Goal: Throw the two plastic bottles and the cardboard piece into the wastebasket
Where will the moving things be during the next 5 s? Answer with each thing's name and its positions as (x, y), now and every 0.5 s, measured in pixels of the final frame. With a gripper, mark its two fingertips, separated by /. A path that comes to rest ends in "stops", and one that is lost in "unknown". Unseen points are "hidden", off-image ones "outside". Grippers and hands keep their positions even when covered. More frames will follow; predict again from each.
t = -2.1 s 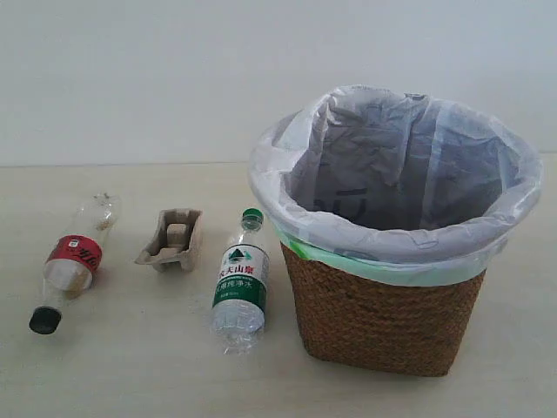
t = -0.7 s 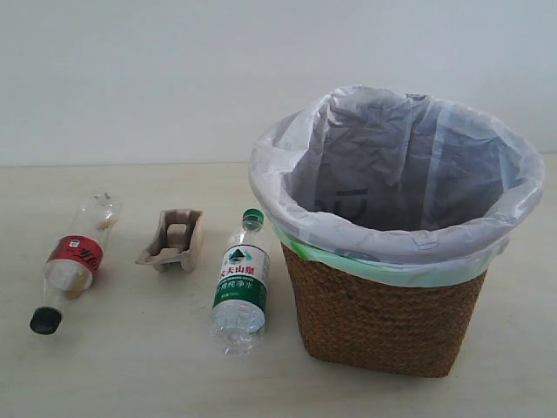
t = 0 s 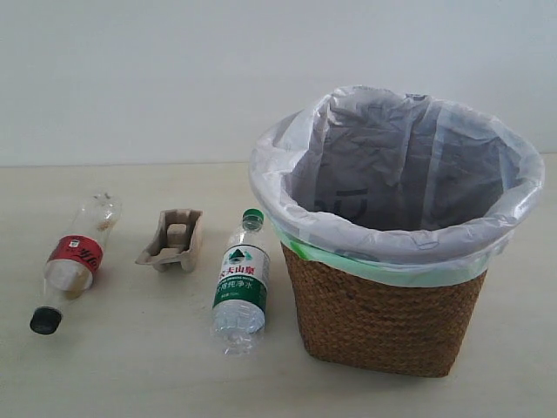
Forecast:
clear cola bottle with red label: (75, 261) (75, 261) (75, 261) (75, 261) (71, 260) hidden hidden hidden hidden (395, 134) (373, 236)
robot's left gripper: outside outside outside/(57, 182) (47, 207)/(115, 213) (69, 242)/(107, 246) (0, 205)/(44, 212) outside outside outside outside (280, 19)/outside

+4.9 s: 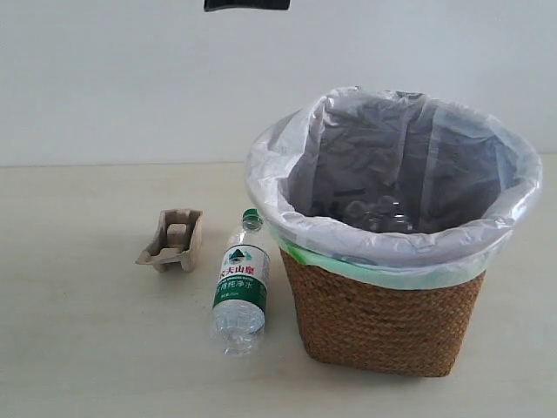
clear cola bottle with red label: (377, 233) (361, 242) hidden hidden hidden hidden hidden hidden hidden hidden hidden
brown molded cardboard piece: (172, 240) (172, 240) (172, 240) (171, 240) (148, 235) (84, 190) (142, 115) (358, 183) (376, 211) stops
robot's left gripper: outside (133, 95)/(194, 107) (125, 186)/(184, 199) (162, 219)/(216, 225) (165, 235)/(183, 238) (60, 169)/(83, 181) (139, 106)/(163, 106) (318, 21)/outside (288, 86)/(331, 60) (181, 153)/(222, 165) (169, 267)/(218, 269)

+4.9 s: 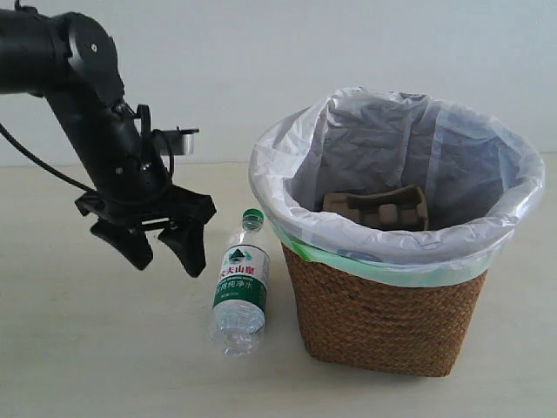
clear water bottle with green label: (241, 282) (241, 282) (241, 282) (242, 283) (227, 290) (108, 170) (35, 92) (241, 31) (372, 113) (393, 137) (393, 137)
robot's left gripper: (161, 256)/(210, 261) (197, 285)/(256, 276) (208, 289)/(269, 276) (229, 278)/(288, 268) (227, 312)/(266, 308) (110, 205)/(153, 200) outside/(53, 85) (269, 62)/(308, 29) (310, 25)/outside (311, 37)/outside (321, 26)/(323, 22)

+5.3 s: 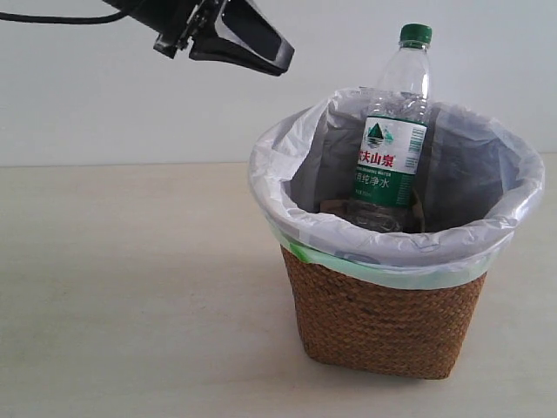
robot's left gripper: (294, 47)/(297, 45) (222, 0)/outside outside outside outside outside outside outside outside outside outside

